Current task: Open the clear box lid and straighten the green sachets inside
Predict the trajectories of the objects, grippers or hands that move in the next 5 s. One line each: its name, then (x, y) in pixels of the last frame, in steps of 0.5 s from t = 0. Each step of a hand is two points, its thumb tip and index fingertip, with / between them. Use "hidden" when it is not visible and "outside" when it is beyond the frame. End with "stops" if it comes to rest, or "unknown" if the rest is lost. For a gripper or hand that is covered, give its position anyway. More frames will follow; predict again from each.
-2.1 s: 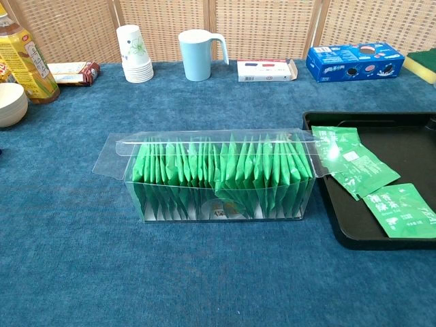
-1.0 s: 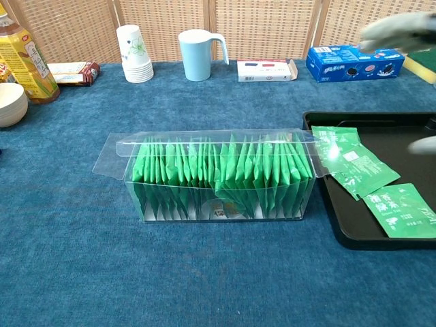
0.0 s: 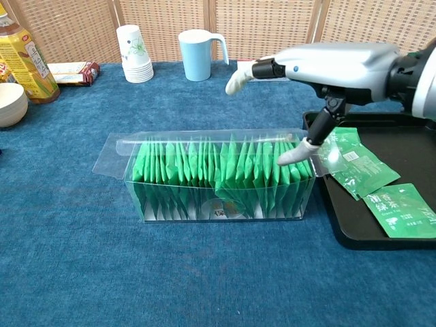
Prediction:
clear plastic box with hinged lid: (219, 174) (220, 171) (220, 163) (220, 152) (223, 143) (231, 142) (231, 145) stops
green tea sachet: (240, 173) (240, 172) (240, 172) (241, 169) (246, 164) (255, 164) stops
green tea sachet: (249, 173) (249, 172) (249, 172) (250, 169) (254, 164) (262, 164) stops
green tea sachet: (259, 173) (259, 172) (259, 172) (260, 169) (263, 163) (270, 163) stops
right robot hand: (278, 161)/(228, 93) (267, 151)/(225, 88) (259, 123)/(227, 74) (260, 93)/(239, 73) (264, 74)/(258, 85) (270, 75)/(264, 87) (276, 76)/(254, 61) (263, 82)/(237, 50) (260, 125)/(217, 87) (271, 148)/(227, 122) (278, 159)/(232, 137)

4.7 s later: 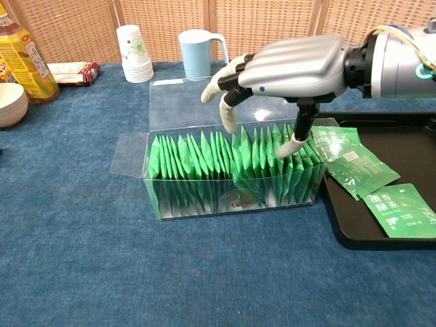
green tea sachet: (255, 164) (254, 165) (251, 164) (249, 163) (246, 163) (245, 163) (249, 162) (260, 138) (279, 92) (340, 30) (398, 54)
green tea sachet: (262, 164) (261, 165) (258, 164) (256, 163) (253, 163) (252, 165) (255, 164) (261, 149) (277, 109) (339, 39) (397, 58)
green tea sachet: (270, 163) (269, 164) (266, 164) (264, 163) (260, 163) (259, 165) (262, 165) (265, 151) (278, 112) (341, 40) (400, 59)
right robot hand: (277, 155)/(232, 131) (278, 161)/(233, 141) (274, 165)/(229, 148) (271, 166)/(227, 149) (264, 162)/(226, 150) (258, 159)/(234, 153) (261, 159)/(250, 153) (276, 136)/(269, 127) (303, 93)/(296, 80) (354, 35)/(360, 19) (419, 59)/(419, 41)

